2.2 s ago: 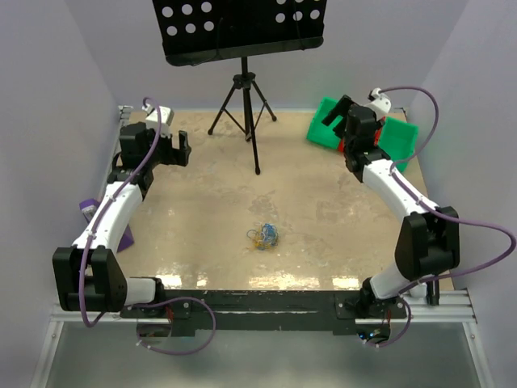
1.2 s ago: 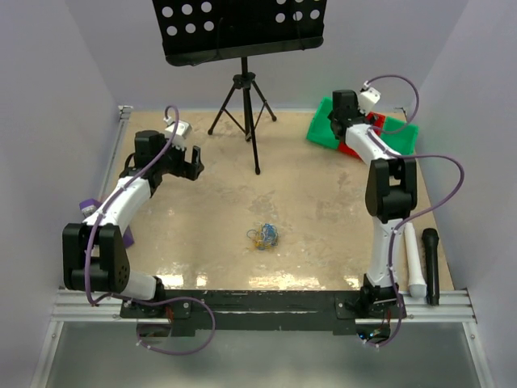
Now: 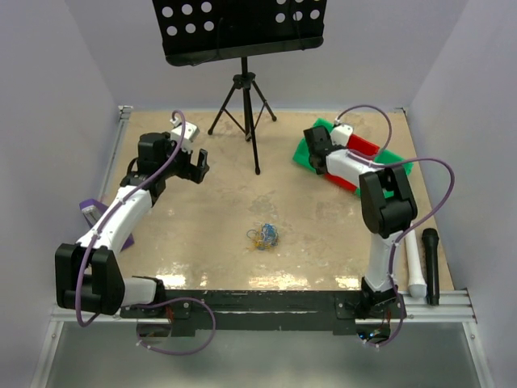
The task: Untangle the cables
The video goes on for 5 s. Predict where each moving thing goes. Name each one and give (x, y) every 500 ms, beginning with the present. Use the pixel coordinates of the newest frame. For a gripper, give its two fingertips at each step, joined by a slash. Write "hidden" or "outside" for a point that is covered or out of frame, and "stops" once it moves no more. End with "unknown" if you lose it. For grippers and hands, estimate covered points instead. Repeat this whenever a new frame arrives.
green and red three-bin tray: (352, 162) (322, 187) (304, 196) (281, 194) (272, 192) stops
multicoloured cable tangle: (266, 236) (266, 236) (266, 236) (266, 236) (265, 237) (263, 239) (256, 252) (257, 263) stops
white cable: (264, 235) (264, 235) (264, 235) (264, 235) (264, 236) (262, 239) (256, 252) (257, 263) stops
orange-yellow cable: (259, 241) (259, 241) (259, 241) (259, 241) (259, 241) (257, 244) (249, 256) (252, 268) stops
robot's left gripper: (184, 155)/(208, 167) (183, 157)/(207, 169) (182, 157)/(206, 169) (181, 158)/(206, 169) (185, 162)/(208, 176) (199, 179)/(217, 198) (216, 198)/(228, 222) (232, 215)/(238, 241) (244, 225)/(246, 251) (252, 233)/(252, 243) (251, 239)/(251, 239)
robot's right gripper: (329, 161)/(334, 163) (299, 190)/(306, 192) (286, 206)/(293, 206) (256, 206)/(262, 206) (246, 196)/(267, 198) (262, 227)/(282, 226) (253, 241)/(256, 240) (254, 253)/(270, 251) (271, 253)/(285, 253) (275, 256)/(288, 256) (275, 259)/(288, 259)

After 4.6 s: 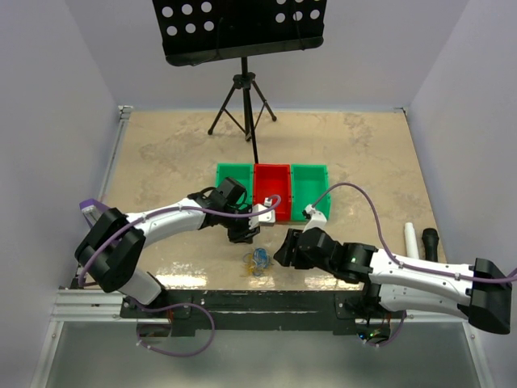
multicoloured cable tangle: (258, 262) (258, 262) (258, 262) (258, 261) (260, 252) (258, 246) (249, 247) (246, 246) (246, 245) (245, 245) (239, 240)
white cable: (258, 261) (258, 261) (258, 261) (258, 260) (258, 250) (255, 244) (244, 244) (241, 242) (242, 242) (241, 242) (235, 238)
orange-yellow cable: (253, 268) (253, 268) (253, 268) (252, 265) (253, 254) (251, 248) (243, 249) (240, 248) (241, 246) (241, 245) (234, 241)
robot's left gripper: (253, 234)/(253, 242) (250, 239)/(250, 239) (250, 237)/(250, 253) (253, 243)/(253, 249) (254, 240)/(254, 240) (248, 237)/(248, 237) (241, 232)/(241, 232) (240, 231)/(240, 231) (237, 230)/(237, 230) (240, 237)/(240, 237) (233, 227)/(233, 227)
robot's right gripper: (275, 256)/(288, 257) (275, 259)/(288, 260) (275, 257)/(287, 257) (275, 257)/(288, 258) (274, 259)/(287, 259) (267, 258)/(280, 257) (257, 261)/(267, 259) (244, 270)/(253, 266) (231, 261)/(241, 258) (249, 252)/(249, 252) (273, 252)/(273, 252)

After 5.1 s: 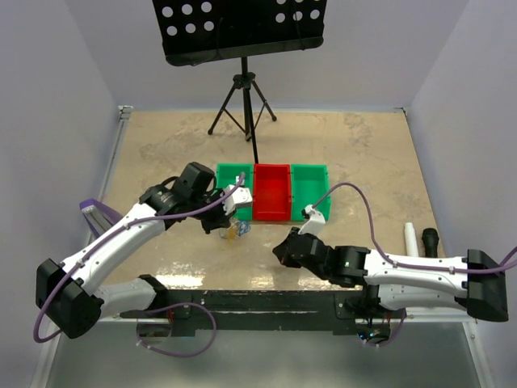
multicoloured cable tangle: (238, 230) (236, 238) (238, 236) (238, 236) (238, 233) (242, 229) (254, 224) (266, 208) (349, 208) hidden (343, 203)
white cable: (233, 229) (232, 236) (234, 235) (234, 235) (234, 233) (237, 229) (245, 222) (241, 204) hidden hidden (221, 171)
orange-yellow cable: (233, 232) (231, 240) (234, 239) (236, 239) (237, 236) (242, 233) (255, 228) (270, 213) (349, 203) hidden (334, 208)
robot's left gripper: (230, 225)/(230, 225) (230, 230)/(230, 230) (231, 228)/(231, 228) (232, 229)/(232, 229) (232, 229)/(232, 229) (232, 230)/(232, 230) (226, 220)/(226, 220) (199, 195)/(199, 195) (148, 171)/(148, 171) (158, 162)/(158, 162) (190, 148)/(190, 148)
robot's right gripper: (274, 250)/(275, 250) (246, 255)/(260, 253) (242, 255)/(251, 253) (239, 250)/(248, 249) (238, 245)/(246, 244) (246, 240)/(246, 240) (273, 235)/(273, 235) (323, 214)/(323, 214) (379, 181)/(379, 181) (425, 169)/(425, 169) (383, 168)/(383, 169)

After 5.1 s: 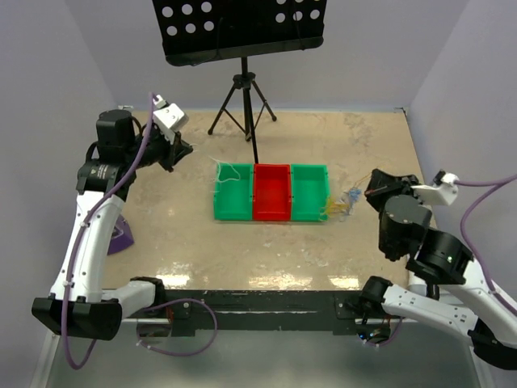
multicoloured cable tangle: (343, 203) (321, 201) (361, 210) (308, 207) (345, 212) (340, 213) (329, 213) (333, 218) (318, 221) (315, 219) (308, 224)
white cable: (221, 171) (224, 180) (228, 185) (229, 172) (229, 126) (230, 147) (231, 167) (232, 172) (235, 178) (242, 163) (241, 172)
orange-yellow cable: (334, 208) (315, 200) (355, 212) (302, 208) (337, 210) (333, 214) (323, 215) (326, 219) (308, 220) (307, 221) (300, 225)
robot's left gripper: (192, 147)/(192, 147) (206, 157)/(206, 157) (211, 145)/(211, 145) (211, 128)/(211, 128) (209, 97)/(209, 97) (212, 118)/(212, 118) (216, 131)/(216, 131) (217, 140)/(217, 140) (221, 141)/(221, 141) (221, 131)/(221, 131) (220, 144)/(220, 144)
robot's right gripper: (375, 169)/(375, 169) (359, 174)/(359, 174) (350, 176)/(351, 176) (349, 177)/(349, 177) (349, 178)/(349, 178) (349, 180)/(349, 180) (347, 182)/(347, 182) (347, 188)/(347, 188) (338, 190)/(338, 190) (329, 190)/(329, 190) (323, 193)/(323, 193)

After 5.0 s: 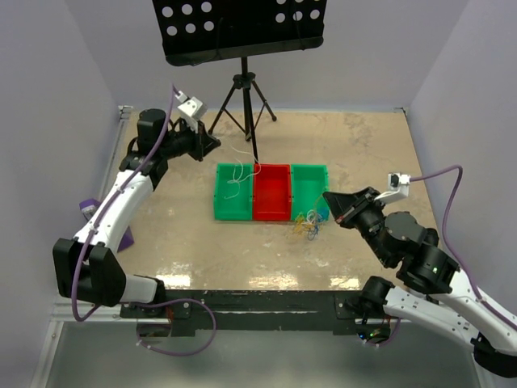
multicoloured cable tangle: (309, 224) (293, 231) (296, 230) (291, 234) (291, 232) (286, 236) (286, 238) (288, 238) (291, 241) (284, 242) (279, 214)
white cable: (242, 171) (232, 180) (231, 184) (237, 190) (235, 187) stops
orange-yellow cable: (301, 225) (284, 233) (290, 234) (283, 238) (284, 236) (280, 241) (279, 243) (282, 244) (283, 244) (277, 243) (248, 222)
robot's left gripper: (220, 142)/(220, 142) (214, 155)/(214, 155) (208, 160)/(208, 160) (232, 177)/(232, 177) (226, 171)/(244, 188) (237, 165)/(253, 188) (260, 227)/(267, 251) (270, 226)/(279, 243) (279, 236)/(280, 237) (273, 235)/(273, 235) (231, 213)/(231, 213)
robot's right gripper: (324, 193)/(324, 193) (311, 200)/(311, 200) (305, 203)/(305, 203) (305, 203)/(305, 203) (303, 204)/(303, 204) (294, 209)/(294, 209) (297, 215)/(297, 215) (298, 217)/(298, 217) (300, 218)/(301, 218) (307, 216)/(307, 216) (345, 186)/(345, 186)

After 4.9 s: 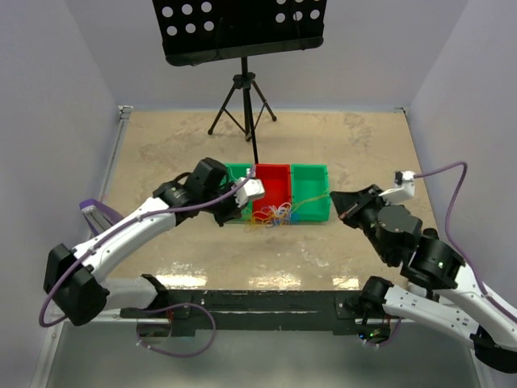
multicoloured cable tangle: (279, 214) hidden (294, 209) (335, 238) (332, 241) (288, 228) (303, 237) (296, 233) (289, 229) (288, 221) (285, 214)
orange-yellow cable: (260, 219) (201, 234) (232, 210) (258, 193) (264, 196) (269, 200) stops
robot's left gripper: (242, 216)/(242, 216) (206, 227)/(206, 227) (228, 203)/(228, 203) (255, 182)/(255, 182) (266, 175)/(268, 179) (261, 168)/(274, 192) (268, 221)/(270, 242) (280, 223)/(281, 237) (281, 227)/(282, 228) (258, 228)/(258, 228) (224, 227)/(224, 227)
robot's right gripper: (332, 192)/(332, 192) (383, 174)/(383, 174) (352, 190)/(352, 191) (332, 200)/(333, 200) (319, 204)/(320, 204) (309, 204)/(309, 204) (295, 201)/(295, 201) (290, 200)/(291, 200) (292, 198)/(292, 198) (323, 185)/(323, 185) (363, 173)/(363, 173)

